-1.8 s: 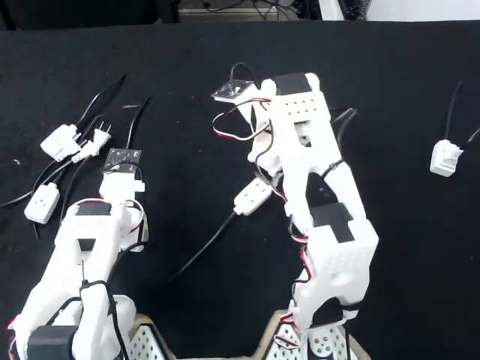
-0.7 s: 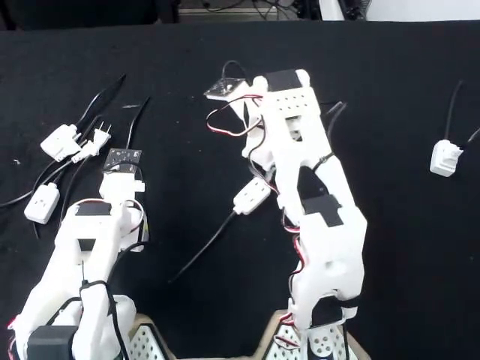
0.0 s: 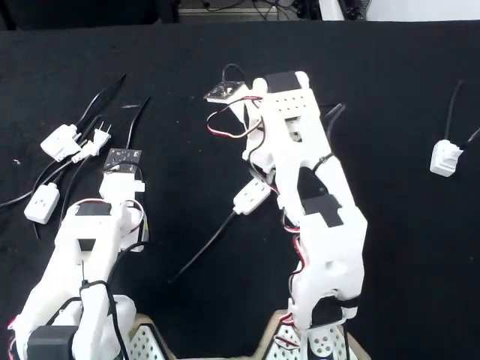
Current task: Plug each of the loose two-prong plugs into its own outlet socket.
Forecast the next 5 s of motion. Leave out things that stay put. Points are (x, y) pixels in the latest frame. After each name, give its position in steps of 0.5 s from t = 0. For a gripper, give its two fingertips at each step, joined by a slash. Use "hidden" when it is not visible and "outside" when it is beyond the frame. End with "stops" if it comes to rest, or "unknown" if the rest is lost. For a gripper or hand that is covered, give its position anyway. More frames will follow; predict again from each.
white outlet socket with black cord: (251, 196) (250, 199) (243, 202) (235, 205) (235, 204) (240, 203) (246, 200) (251, 197) stops
white two-prong plug with black cord: (271, 175) (270, 178) (262, 181) (253, 184) (254, 184) (260, 182) (266, 179) (272, 175) (275, 170) (277, 178) (297, 178)
left gripper: (145, 224)/(135, 223) (145, 224)/(135, 223) (145, 224)/(135, 223) (145, 224)/(135, 223) (145, 224)/(135, 223) (145, 224)/(135, 223) (145, 224)/(135, 223) (145, 224)/(135, 223) (145, 224)/(135, 223) (145, 224)/(135, 223) (153, 202)/(141, 202)
right gripper: (265, 174)/(276, 181) (264, 176)/(275, 183) (256, 180)/(267, 186) (247, 183)/(259, 189) (248, 183)/(259, 189) (254, 180)/(265, 187) (260, 177)/(272, 184) (266, 173)/(277, 180) (269, 168)/(280, 174) (271, 177)/(283, 184) (290, 176)/(301, 184)

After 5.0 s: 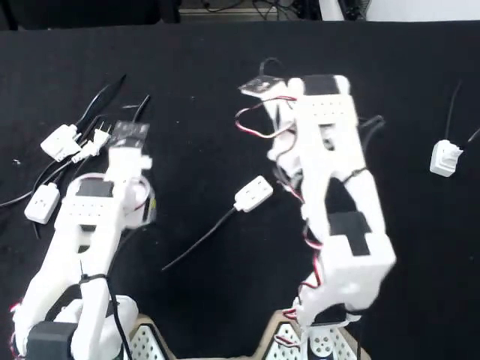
white outlet socket with black cord: (252, 195) (252, 195) (252, 195) (252, 195) (252, 195) (256, 201) (261, 210) (267, 214) stops
white two-prong plug with black cord: (297, 178) hidden hidden hidden hidden hidden hidden hidden hidden hidden (297, 231)
left gripper: (153, 202)/(141, 202) (233, 183)/(209, 185) (246, 188)/(221, 190) (259, 178)/(235, 180) (253, 178)/(236, 182) (255, 182)/(241, 185) (251, 182)/(239, 184) (248, 215)/(238, 215) (244, 228)/(234, 226) (201, 223)/(191, 222) (171, 222)/(161, 220)
right gripper: (290, 176)/(301, 184) (336, 218)/(347, 225) (347, 232)/(358, 241) (361, 237)/(371, 247) (362, 240)/(373, 250) (362, 241)/(373, 251) (362, 241)/(373, 251) (362, 241)/(373, 251) (354, 241)/(365, 251) (320, 235)/(331, 243) (291, 229)/(303, 237)

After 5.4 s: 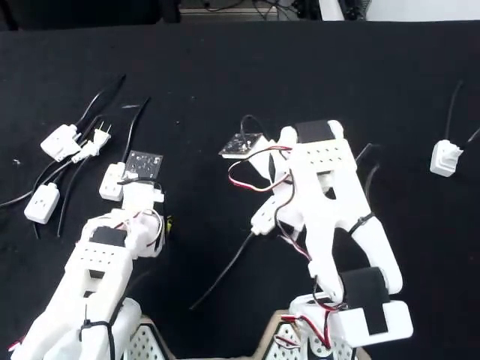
white two-prong plug with black cord: (295, 232) (297, 210) (297, 197) (293, 200) (288, 204) (286, 204) (292, 202) (289, 202) (289, 194) stops
right gripper: (289, 230)/(301, 238) (290, 207)/(302, 215) (290, 195)/(301, 203) (287, 198)/(298, 205) (282, 201)/(293, 208) (280, 202)/(291, 209) (286, 200)/(297, 206) (283, 200)/(295, 207) (283, 191)/(294, 198) stops

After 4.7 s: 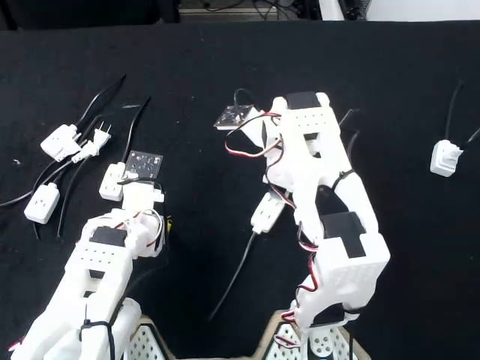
white two-prong plug with black cord: (287, 195) (287, 197) (285, 206) (284, 208) (284, 201) (284, 193) (286, 194) (287, 195) (285, 192) (279, 194) (276, 196)
left gripper: (169, 223)/(160, 221) (172, 224)/(162, 222) (182, 228)/(172, 226) (186, 231)/(176, 228) stops
right gripper: (281, 193)/(293, 200) (281, 194)/(293, 201) (279, 203)/(290, 210) (277, 206)/(288, 213) (277, 198)/(288, 205) (277, 190)/(288, 196) (279, 191)/(290, 198) (280, 192)/(292, 199) (278, 190)/(290, 196) (272, 192)/(284, 199) (269, 194)/(280, 200)

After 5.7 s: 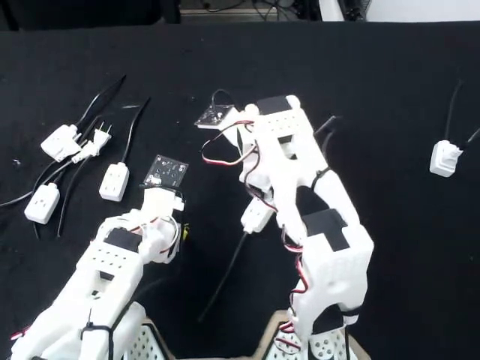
white two-prong plug with black cord: (271, 197) (269, 198) (269, 199) (284, 208) (288, 204) (282, 203) (278, 199) (282, 181) hidden hidden hidden
right gripper: (264, 196)/(275, 202) (263, 196)/(274, 202) (263, 197)/(274, 202) (278, 206)/(289, 212) (282, 202)/(293, 208) (276, 201)/(287, 207) (271, 197)/(282, 203) (280, 180)/(292, 185) (303, 181)/(315, 185) (325, 183)/(338, 185) (325, 179)/(338, 181)

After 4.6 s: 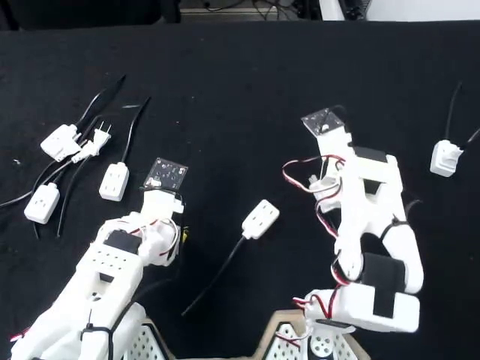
left gripper: (186, 233)/(176, 230) (186, 233)/(176, 230) (186, 233)/(175, 230) (155, 214)/(138, 213) (151, 198)/(122, 194) (159, 209)/(131, 200) (163, 209)/(134, 201) (165, 207)/(136, 200) (168, 205)/(139, 200) (169, 207)/(141, 201) (170, 209)/(144, 202)
right gripper: (330, 183)/(343, 185) (324, 178)/(337, 180) (279, 182)/(292, 180) (217, 207)/(227, 200) (194, 216)/(202, 208) (178, 227)/(186, 218) stops

